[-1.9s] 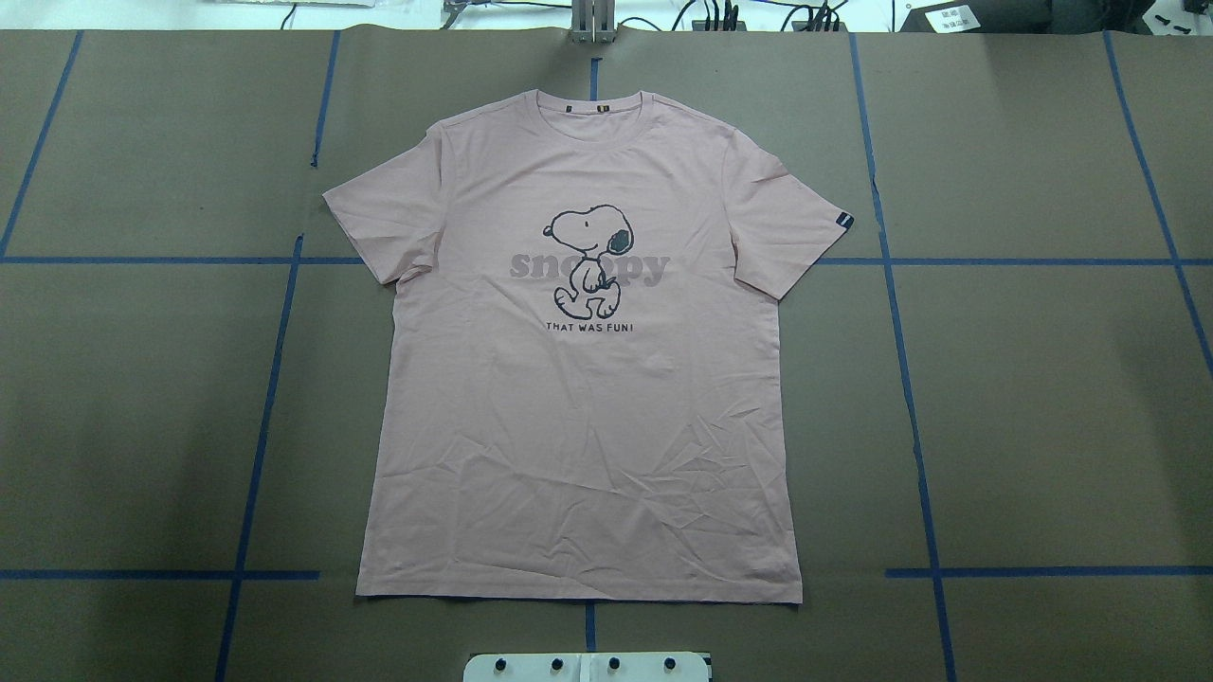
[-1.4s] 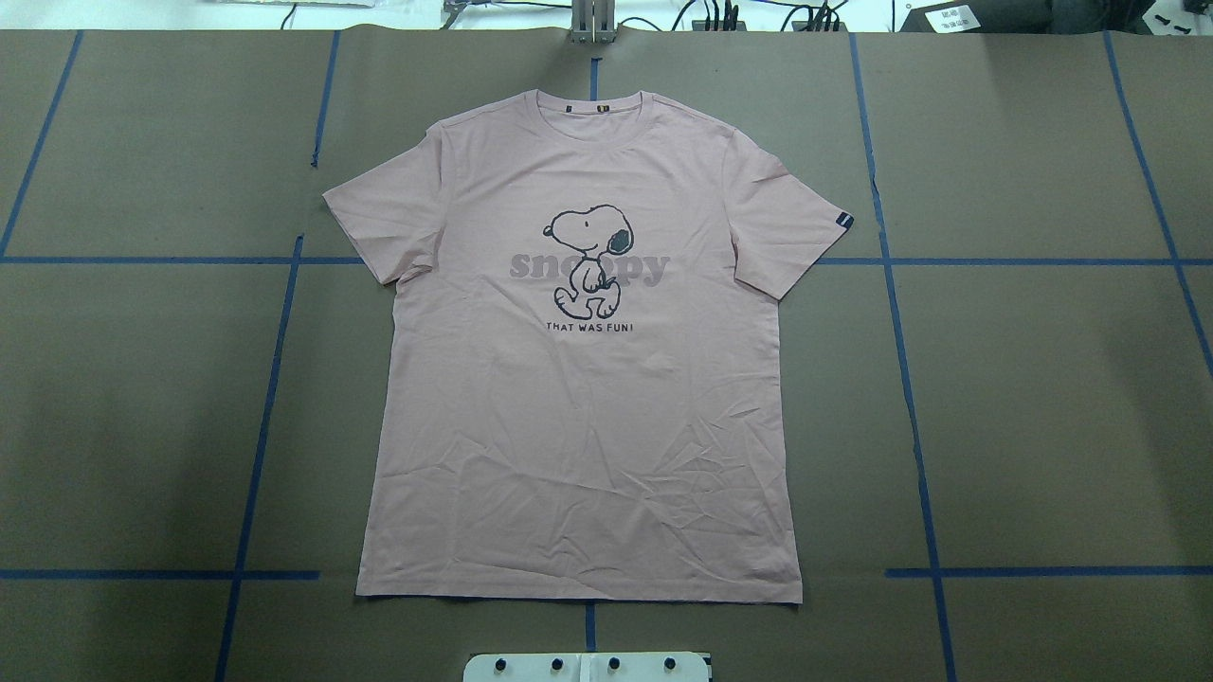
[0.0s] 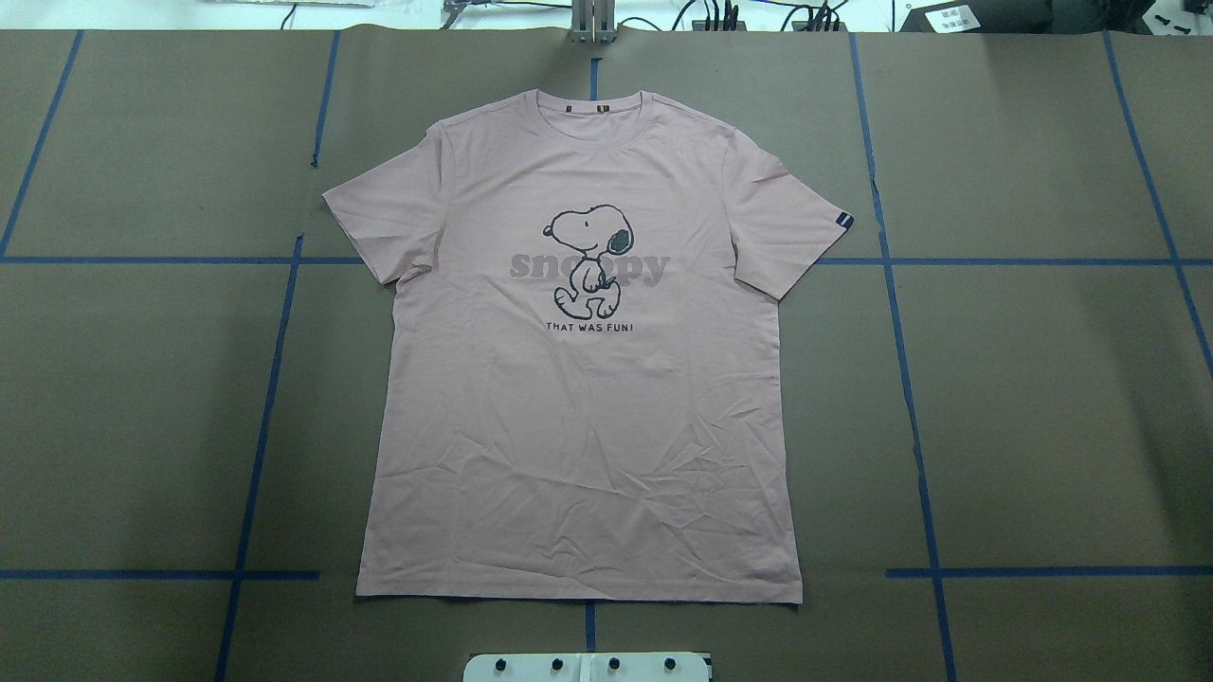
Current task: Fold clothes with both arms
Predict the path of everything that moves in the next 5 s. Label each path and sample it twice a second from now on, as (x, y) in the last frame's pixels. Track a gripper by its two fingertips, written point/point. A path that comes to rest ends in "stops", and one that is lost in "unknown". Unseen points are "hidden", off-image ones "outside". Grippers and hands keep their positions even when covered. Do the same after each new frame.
robot's right gripper: outside (1133, 130)/(1198, 131) (931, 137)/(992, 143) (856, 165)/(910, 165) (834, 210)/(883, 208) (822, 208)/(867, 205) (816, 224)/(856, 220) (826, 221)/(859, 218) (831, 220)/(860, 218) (831, 223)/(859, 220) (840, 223)/(850, 222)

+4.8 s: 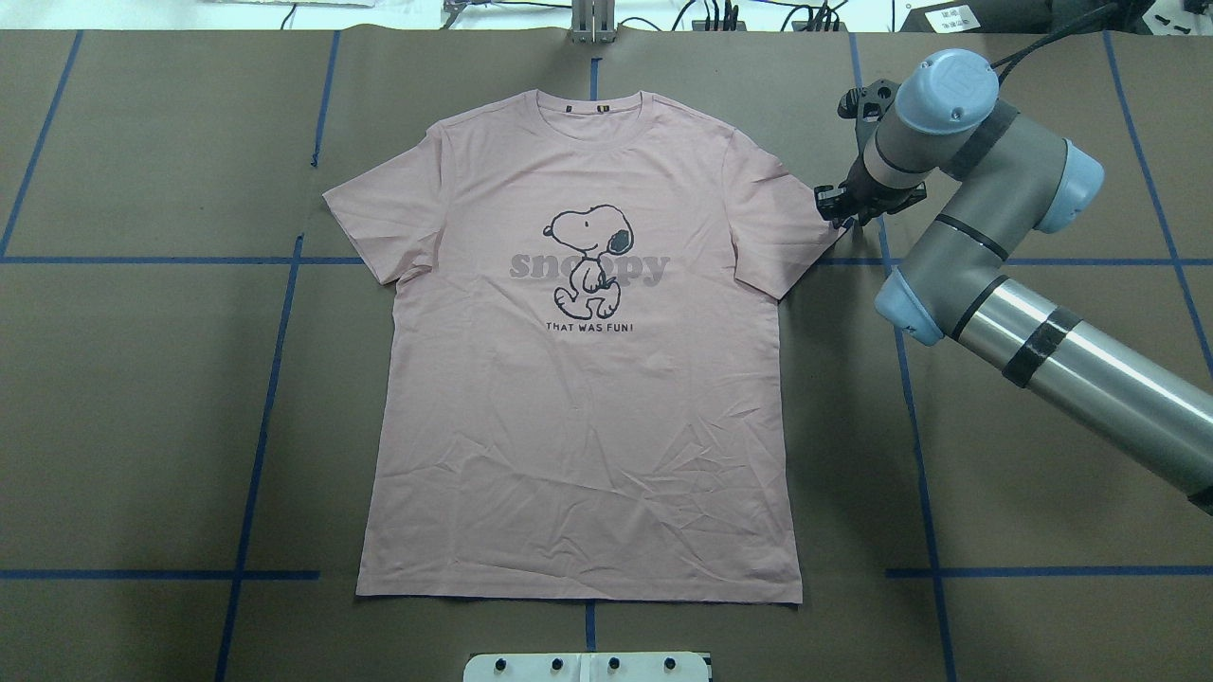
robot's right gripper: (835, 224)/(858, 221) (839, 218)/(839, 218) (835, 211)/(836, 211) (822, 214)/(854, 211) (827, 219)/(854, 216) (830, 222)/(852, 220) (834, 221)/(836, 221) (791, 203)/(793, 203) (691, 207)/(693, 207) (672, 202)/(675, 202) (655, 158)/(701, 161)

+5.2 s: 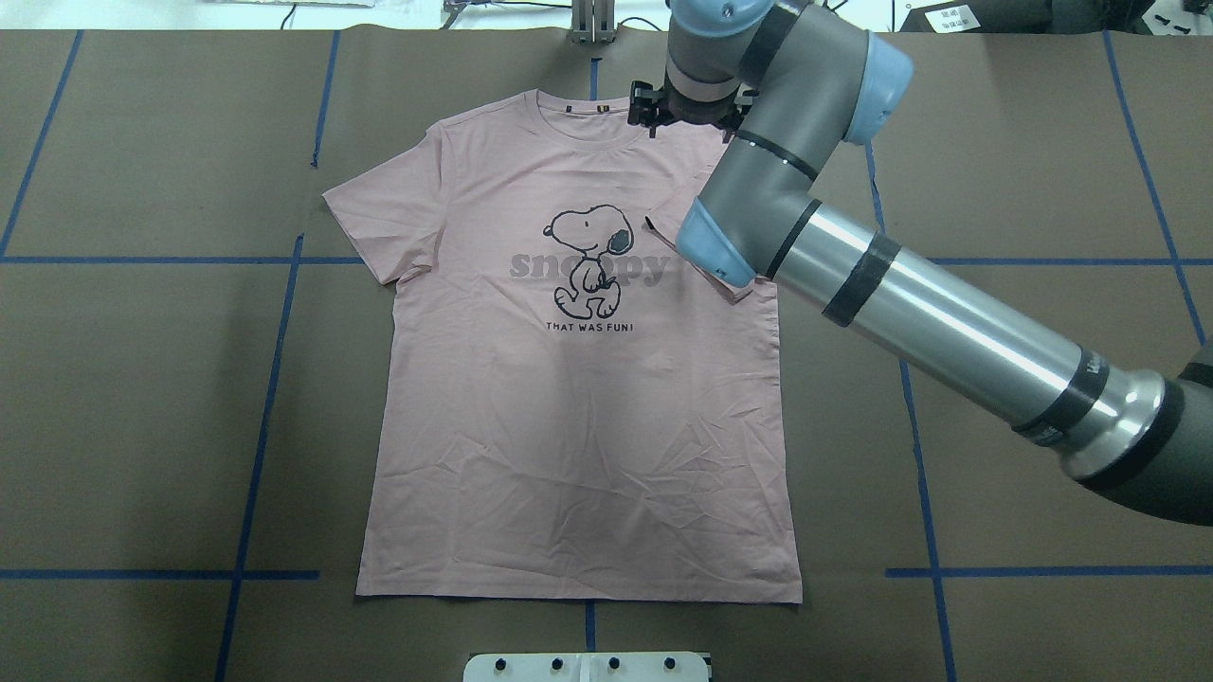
robot's left gripper: outside (126, 102)/(183, 126) (275, 145)/(315, 151) (305, 159)/(342, 164) (315, 172)/(345, 176) (324, 185)/(349, 189) (336, 195)/(338, 196) (364, 178)/(364, 178) (437, 169)/(438, 169) (485, 179)/(487, 179) (470, 177)/(512, 179)
robot's right gripper: (660, 129)/(724, 134) (789, 92)/(862, 86) (879, 113)/(949, 101) (885, 115)/(954, 103) (886, 116)/(956, 104) (886, 116)/(956, 104) (886, 115)/(956, 103) (886, 115)/(956, 103) (886, 116)/(955, 104) (882, 116)/(952, 104) (860, 127)/(930, 115)

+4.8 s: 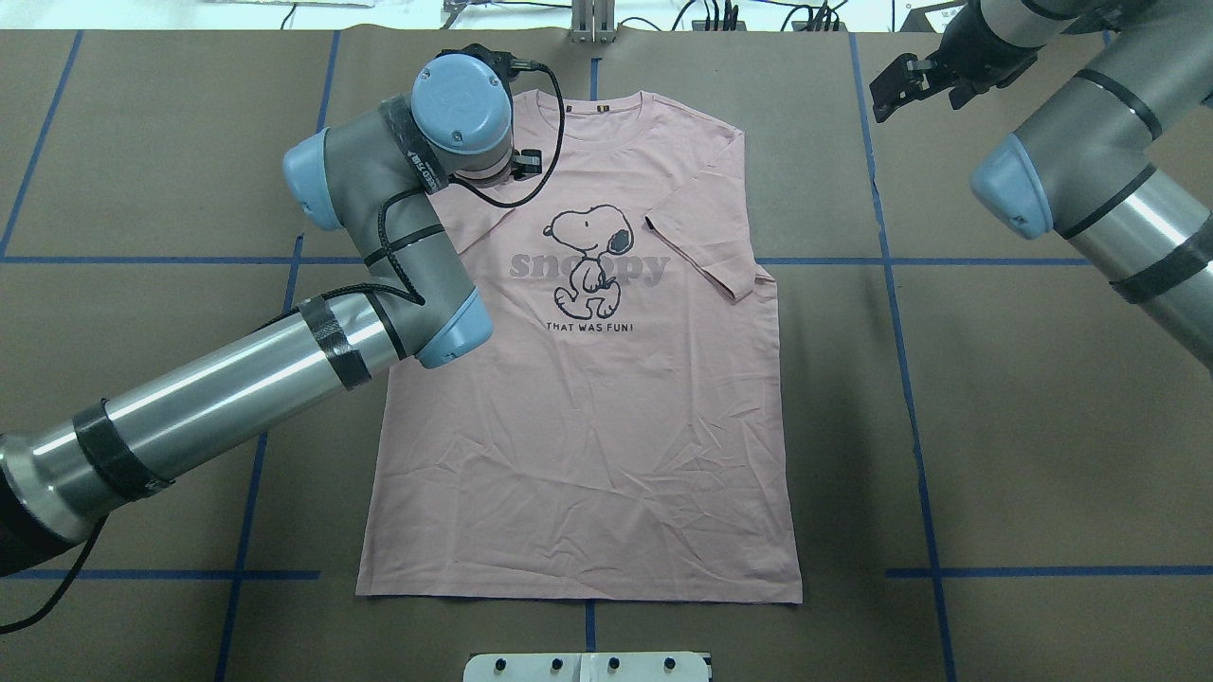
robot's left gripper: (479, 177)/(502, 177) (442, 188)/(510, 195) (398, 274)/(471, 283) (371, 434)/(443, 439) (347, 551)/(406, 549) (343, 568)/(390, 565) (352, 575)/(386, 573) (357, 584)/(385, 583) (373, 584)/(374, 584) (377, 583)/(378, 583) (384, 583)/(384, 583)
robot's right gripper: (877, 117)/(946, 105) (814, 164)/(886, 157) (751, 337)/(828, 336) (735, 514)/(811, 520) (727, 581)/(801, 588) (727, 583)/(800, 589) (727, 583)/(801, 589) (730, 580)/(804, 587) (732, 581)/(806, 587) (755, 584)/(808, 595) (771, 590)/(812, 600)

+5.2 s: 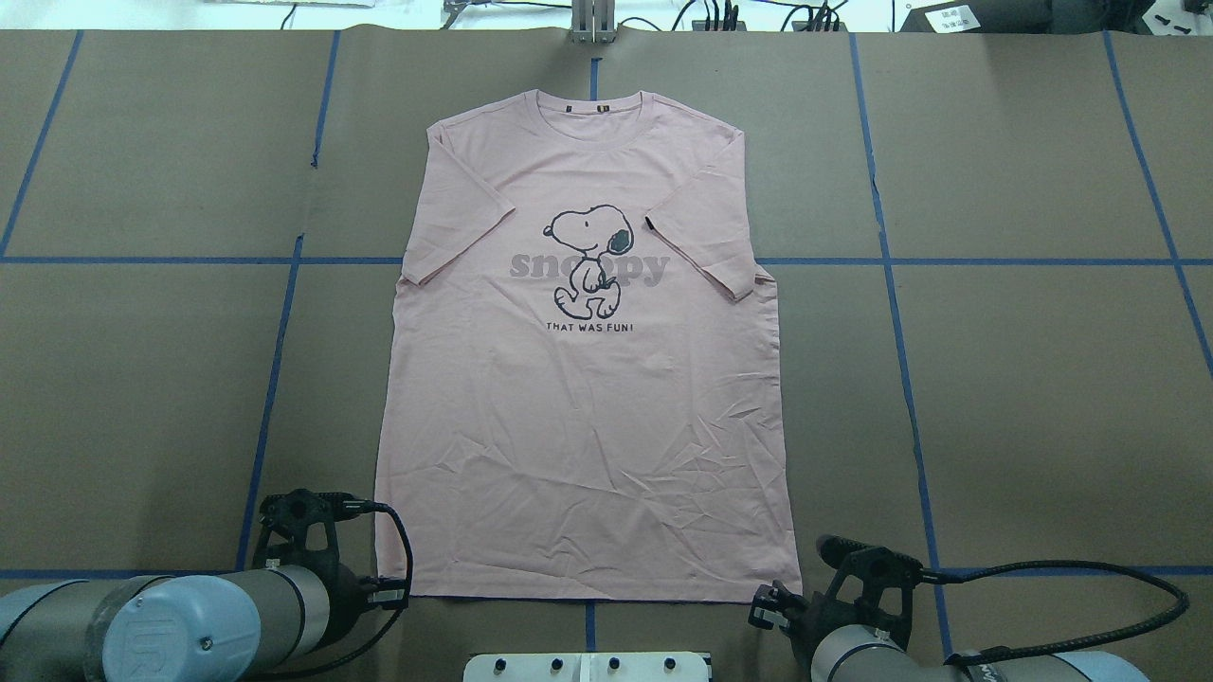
pink Snoopy T-shirt: (584, 358) (584, 358) (584, 358) (584, 358) (588, 361) (586, 364) (581, 366) (577, 369) (578, 365) (577, 345) (574, 331)
robot's left gripper: (384, 583)/(385, 583) (385, 584)/(386, 584) (385, 583)/(386, 583) (386, 583)/(387, 583) (395, 582)/(397, 582) (355, 632)/(356, 632) (351, 581)/(353, 581) (394, 409)/(395, 409) (404, 327)/(405, 327) (387, 263)/(388, 263) (379, 215)/(385, 216)
robot's right gripper: (774, 590)/(812, 600) (776, 587)/(813, 597) (778, 586)/(811, 595) (791, 589)/(795, 590) (794, 586)/(795, 586) (834, 625)/(835, 625) (841, 604)/(842, 604) (780, 453)/(781, 454) (755, 350)/(755, 350) (769, 288)/(770, 288) (757, 238)/(758, 238)

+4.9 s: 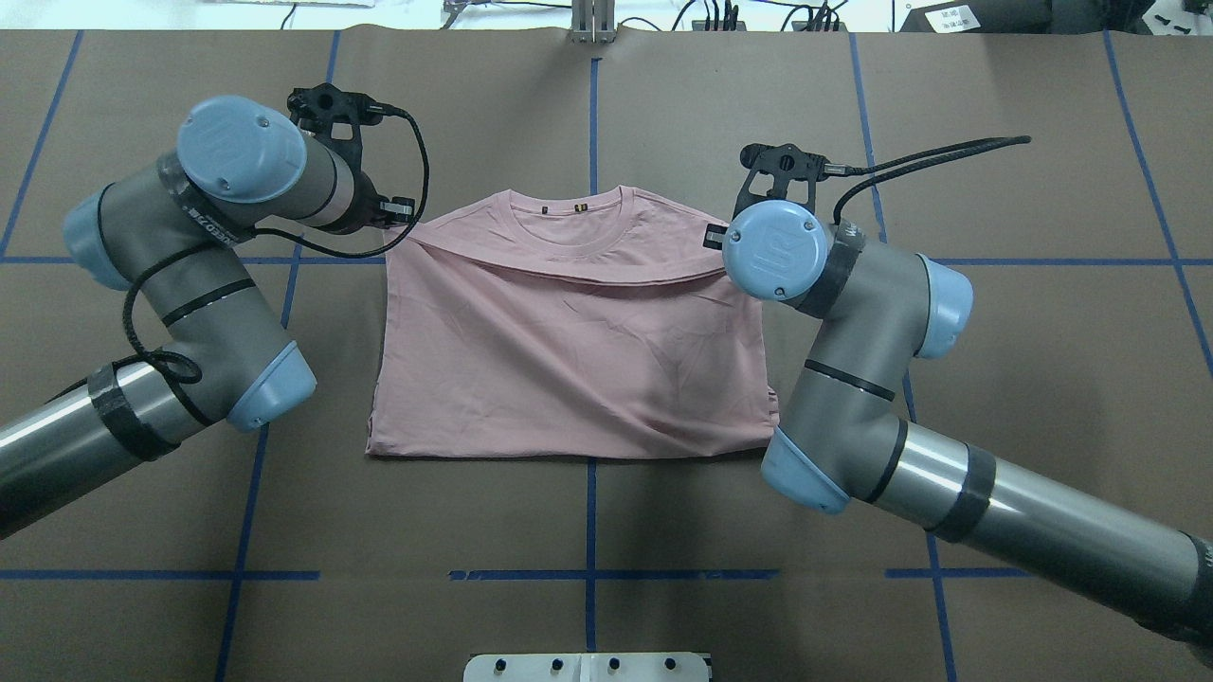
pink Snoopy T-shirt: (574, 332) (573, 330) (571, 329) (570, 328) (570, 328) (570, 328) (570, 328) (558, 323) (521, 307) (479, 261) (457, 235)
robot's left gripper: (384, 223)/(386, 223) (355, 202)/(394, 209) (312, 227)/(378, 241) (338, 369)/(393, 371) (367, 428)/(408, 428) (367, 435)/(405, 435) (378, 435)/(399, 435) (355, 404)/(355, 404) (298, 270)/(298, 270) (308, 122)/(308, 122) (314, 85)/(320, 87)
robot's right gripper: (758, 247)/(758, 247) (754, 214)/(790, 218) (749, 208)/(817, 209) stops

